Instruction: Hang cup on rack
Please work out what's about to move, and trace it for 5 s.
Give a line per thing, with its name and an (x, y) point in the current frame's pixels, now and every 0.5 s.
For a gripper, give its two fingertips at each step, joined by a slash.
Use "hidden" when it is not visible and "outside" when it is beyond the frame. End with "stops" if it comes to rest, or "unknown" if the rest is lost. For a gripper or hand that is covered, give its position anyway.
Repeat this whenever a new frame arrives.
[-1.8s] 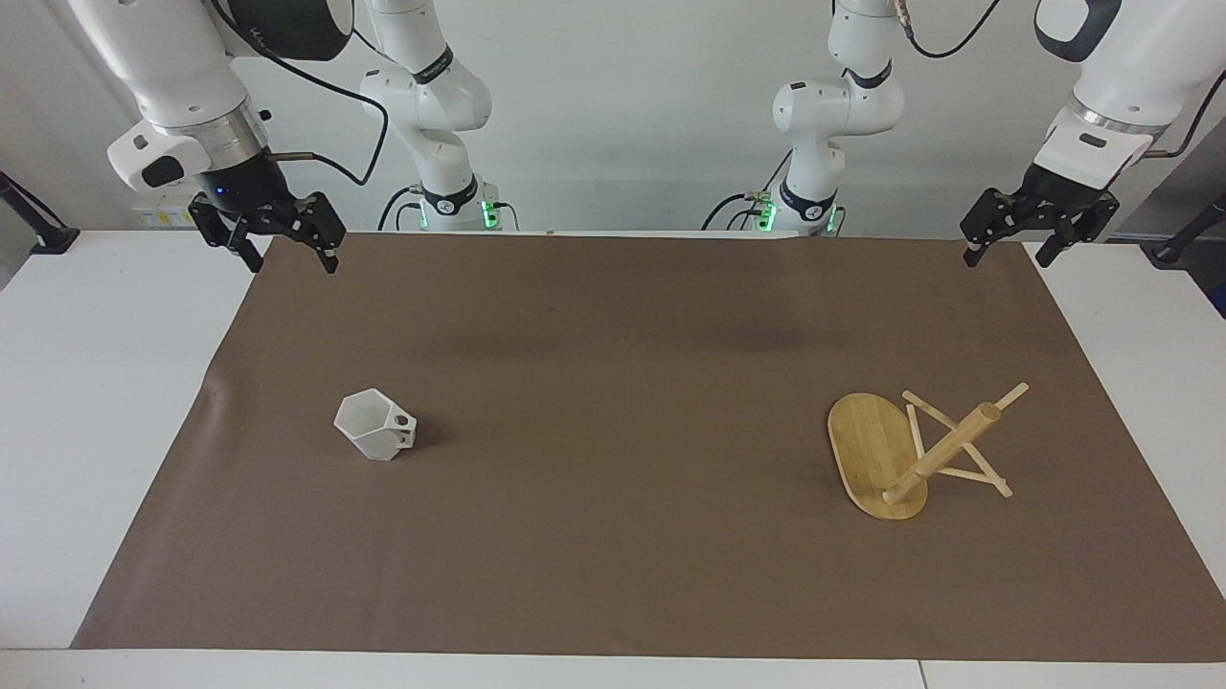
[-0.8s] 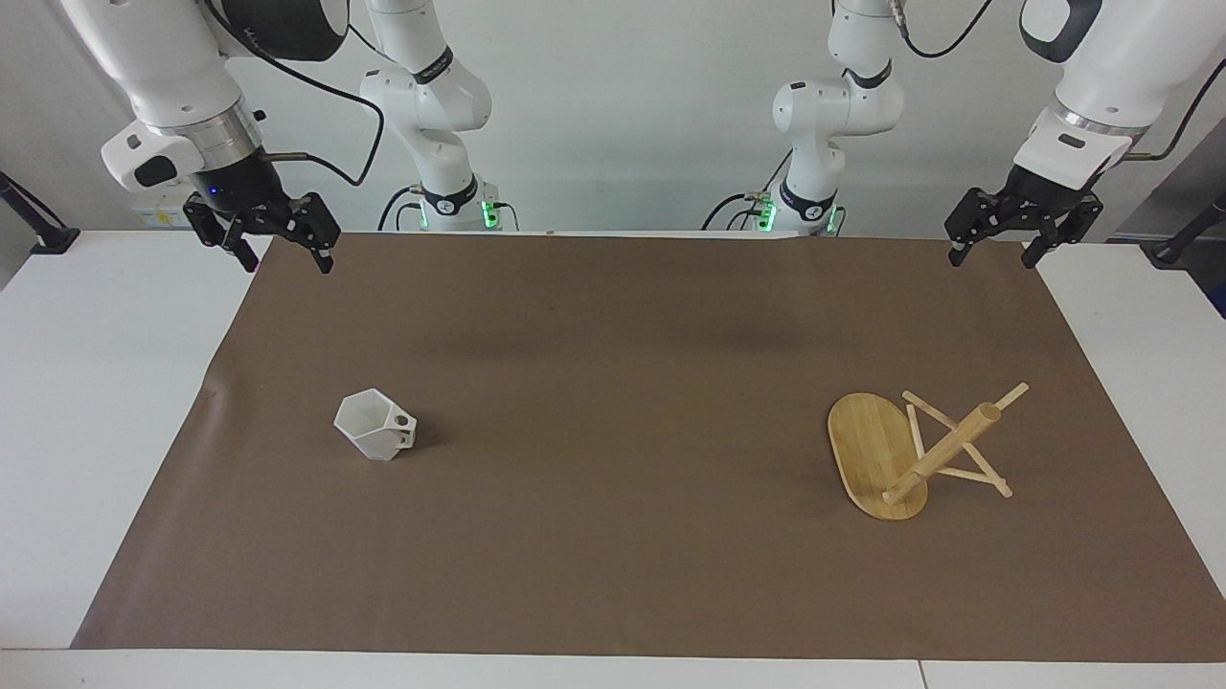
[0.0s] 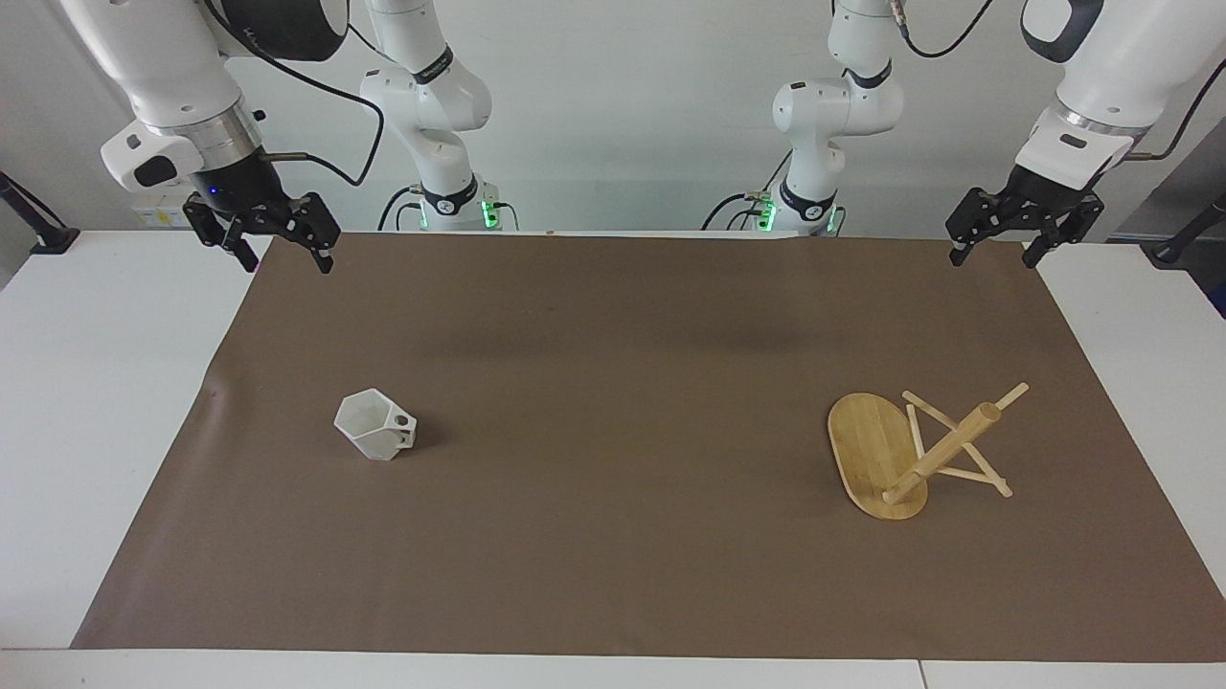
robot's left gripper: (959, 259)/(1027, 260) (955, 259)/(1024, 260) (952, 259)/(1021, 261) (953, 260)/(1021, 261) (951, 260)/(1019, 262) (945, 260)/(1012, 262) (944, 257)/(1011, 259) (942, 258)/(1009, 259) (939, 259)/(1005, 260) stops
robot's right gripper: (255, 267)/(324, 268) (255, 267)/(325, 268) (255, 267)/(325, 268) (255, 267)/(325, 268) (255, 267)/(325, 268) (251, 277)/(322, 278) (253, 294)/(323, 295) (256, 301)/(325, 302) (271, 328)/(337, 329) (287, 363)/(350, 364) (299, 402)/(359, 404)

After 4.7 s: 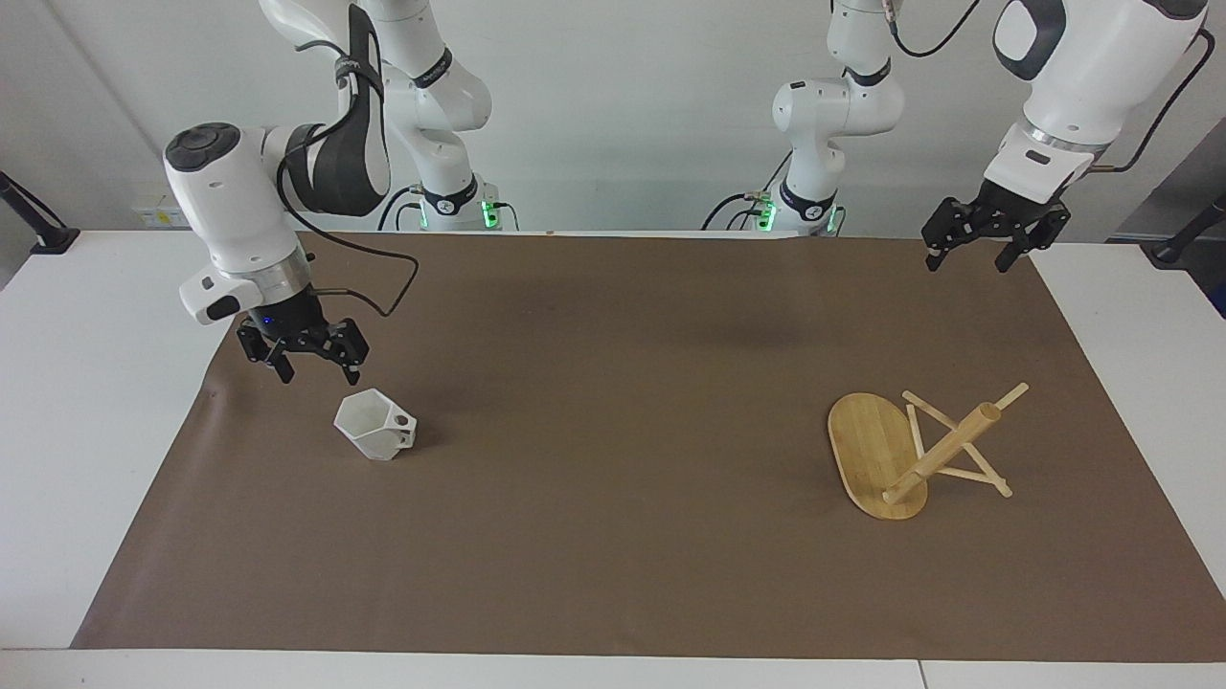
white faceted cup: (376, 425) (376, 425) (376, 425) (376, 425) (376, 425) (376, 425) (374, 433) (371, 438) (370, 439) (362, 425) (344, 388)
robot's left gripper: (935, 265)/(1000, 265) (935, 264)/(1000, 264) (935, 264)/(1000, 264) (935, 264)/(1000, 264) (935, 264)/(999, 265) (934, 265)/(999, 265) (934, 265)/(999, 265) (934, 265)/(999, 265) (929, 261)/(988, 252) (928, 253)/(985, 242) (922, 250)/(979, 240)
robot's right gripper: (291, 379)/(353, 381) (302, 408)/(361, 409) (306, 416)/(365, 416) (311, 431)/(370, 431) (314, 436)/(372, 436) (323, 439)/(366, 439) (344, 441)/(349, 441) (345, 441)/(347, 441) (343, 438)/(346, 438) (333, 423)/(336, 423) (316, 395)/(319, 395)

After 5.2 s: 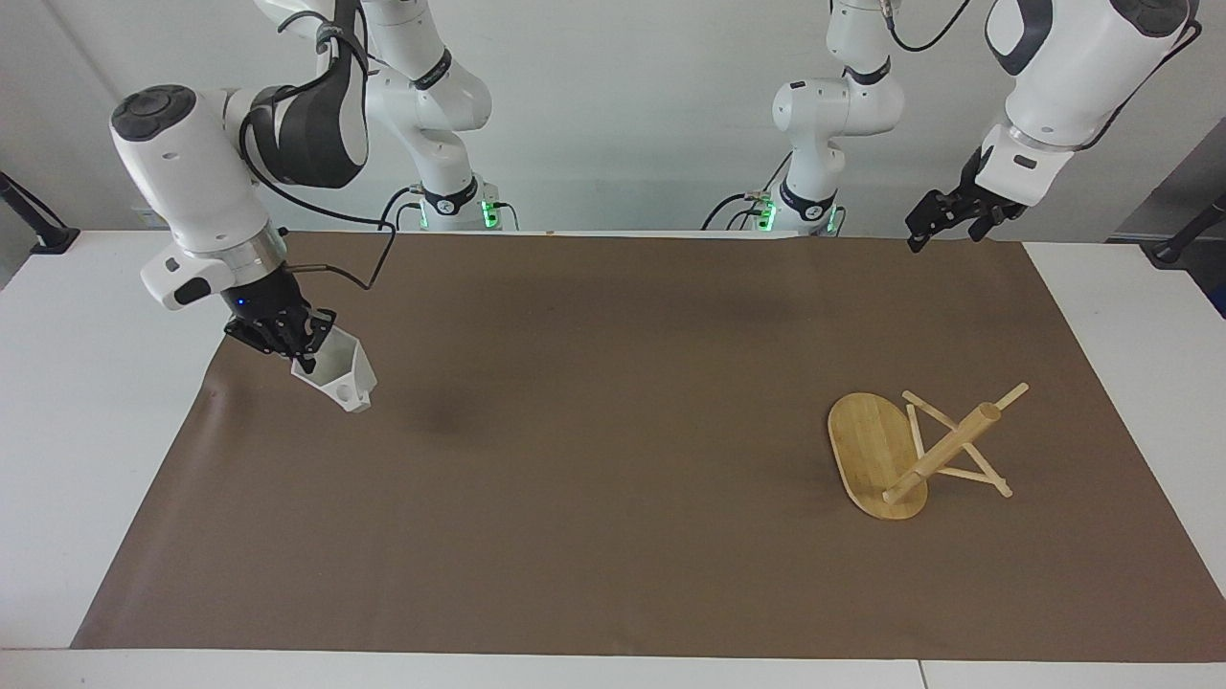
white faceted cup: (335, 367) (329, 342) (342, 296) (362, 274) (437, 256) (533, 236) (610, 232) (658, 235) (690, 241) (723, 247) (728, 249)
robot's left gripper: (918, 246)/(974, 235) (896, 236)/(941, 214) (875, 231)/(918, 207) (857, 229)/(884, 195) (838, 230)/(848, 188) (819, 255)/(816, 206) (824, 283)/(813, 228) (784, 286)/(779, 229) (761, 287)/(756, 230) (787, 299)/(776, 240) (806, 308)/(790, 249)
robot's right gripper: (307, 372)/(310, 372) (298, 324)/(301, 324) (299, 286)/(302, 286) (358, 273)/(361, 272) (449, 258)/(452, 257) (529, 241)/(532, 240) (591, 245)/(594, 244) (639, 253)/(641, 252) (679, 261)/(682, 259) (696, 264)/(699, 263) (698, 264)/(700, 263)

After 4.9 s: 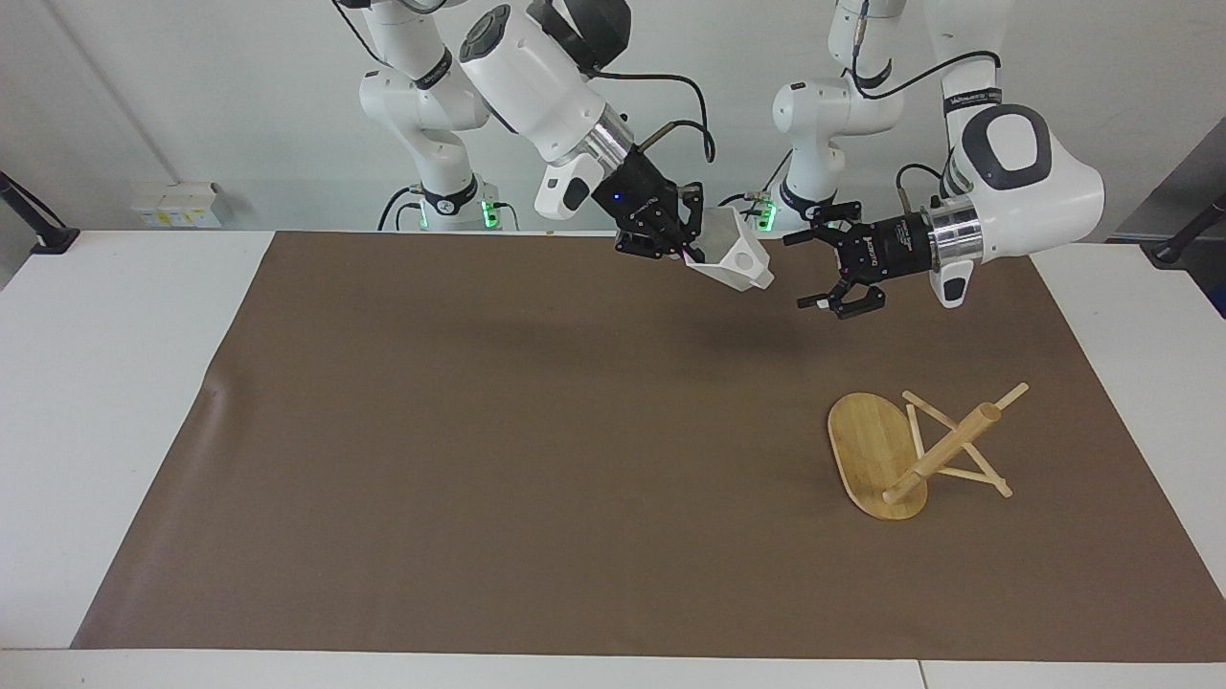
white faceted cup: (728, 249) (730, 249) (737, 253) (746, 252) (753, 248) (751, 250) (746, 253) (744, 253) (741, 253) (744, 249) (751, 241)
robot's left gripper: (803, 304)/(789, 246) (802, 307)/(787, 248) (803, 307)/(787, 247) (822, 307)/(804, 247) (826, 305)/(808, 244) (825, 304)/(808, 243) (825, 304)/(808, 244) (826, 309)/(809, 248) (799, 298)/(789, 249) (795, 293)/(779, 245) (773, 298)/(755, 249)
robot's right gripper: (698, 264)/(700, 263) (698, 264)/(700, 263) (698, 267)/(701, 265) (715, 268)/(718, 266) (727, 266)/(729, 264) (725, 269)/(727, 267) (717, 277)/(719, 275) (716, 278)/(718, 275) (718, 277)/(719, 274) (719, 275)/(720, 272) (729, 266)/(730, 263)

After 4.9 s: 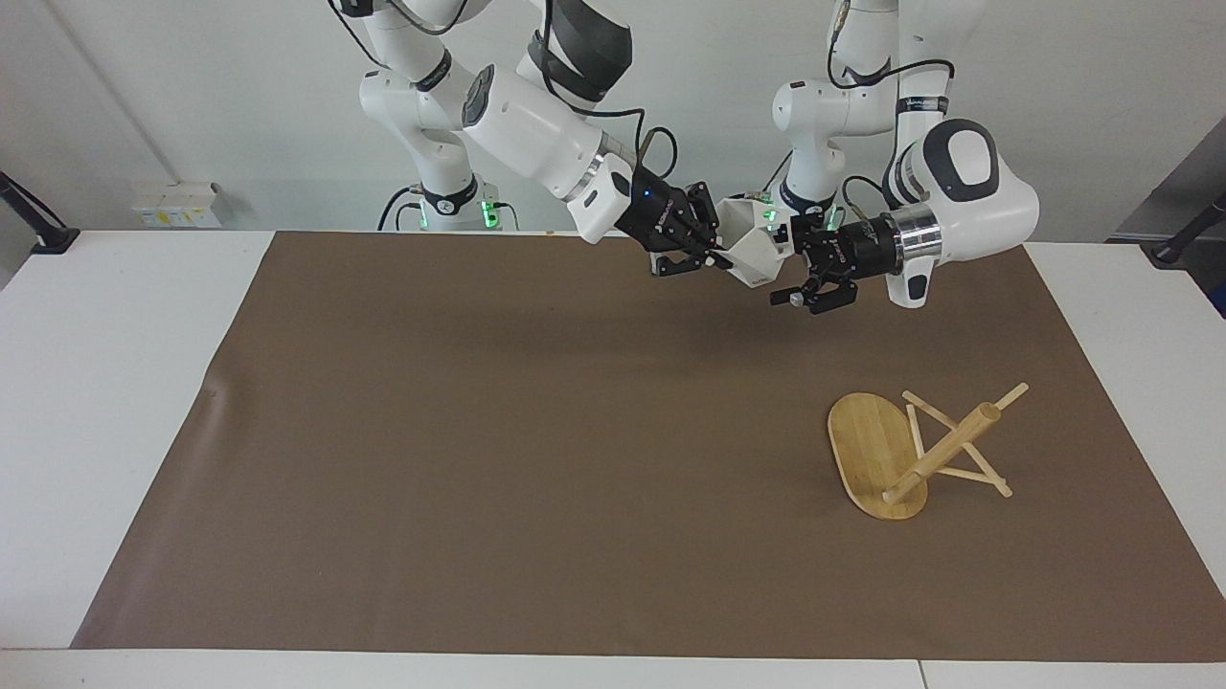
white faceted cup: (751, 241) (755, 237) (757, 235) (758, 234) (756, 237) (758, 242) (776, 254) (785, 260) (819, 312) (830, 375) (858, 393)
robot's left gripper: (772, 298)/(755, 249) (770, 292)/(753, 244) (771, 276)/(756, 228) (768, 270)/(756, 234) (768, 271)/(756, 235) (782, 278)/(771, 242) (798, 284)/(790, 250) (819, 295)/(809, 257) (863, 345)/(835, 309) (867, 377)/(830, 347) (901, 391)/(856, 366)
robot's right gripper: (728, 267)/(729, 264) (734, 261)/(735, 258) (734, 261)/(735, 258) (735, 260)/(736, 257) (733, 263)/(739, 253) (715, 281)/(745, 224) (712, 281)/(747, 220) (706, 279)/(749, 222) (682, 283)/(735, 240) (581, 287)/(639, 257) (502, 301)/(563, 278)

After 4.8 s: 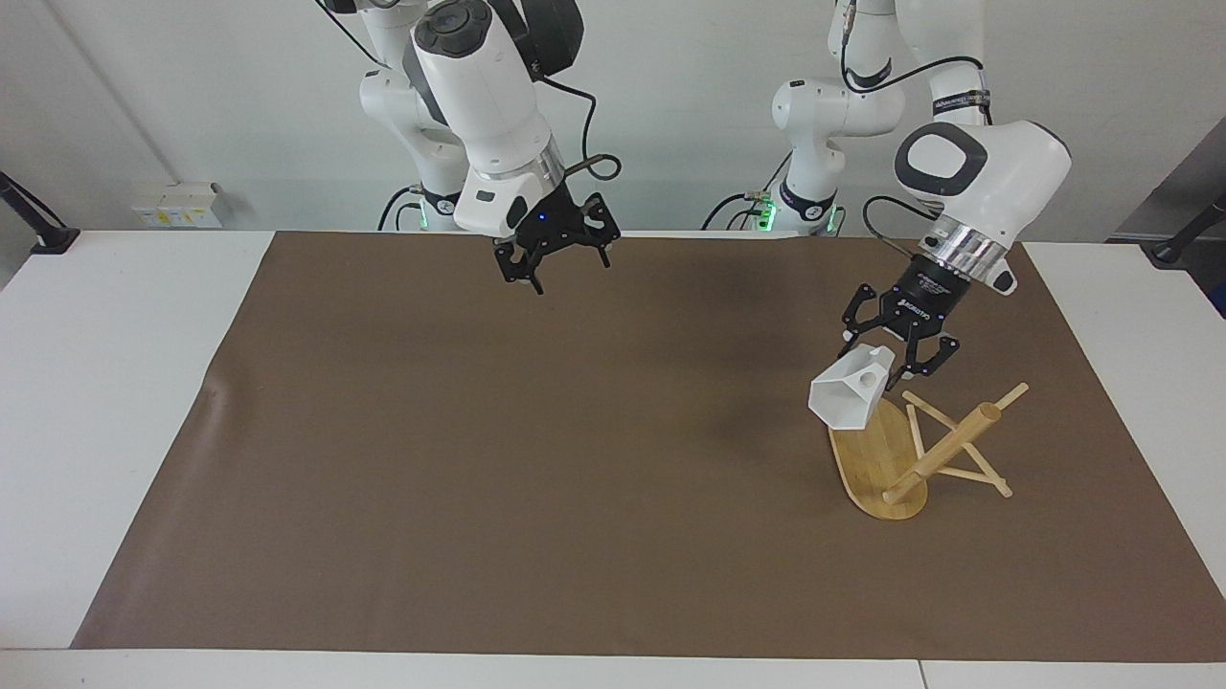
white faceted cup: (850, 389) (870, 400) (877, 405) (885, 410) (898, 415) (907, 423) (911, 439) stops
robot's left gripper: (891, 389)/(848, 362) (897, 396)/(851, 372) (900, 400)/(854, 377) (906, 402)/(861, 381) (925, 407)/(878, 388) (927, 410)/(881, 392) (940, 409)/(879, 386) (976, 397)/(913, 371) (1002, 379)/(941, 343) (1003, 376)/(968, 339) (1004, 362)/(1001, 330)
robot's right gripper: (531, 292)/(592, 268) (456, 310)/(519, 288) (391, 316)/(458, 301) (313, 321)/(384, 315) (286, 318)/(356, 316) (274, 316)/(342, 316) (280, 311)/(346, 311) (291, 312)/(354, 312) (288, 311)/(352, 311) (269, 307)/(336, 307) (245, 305)/(317, 306)

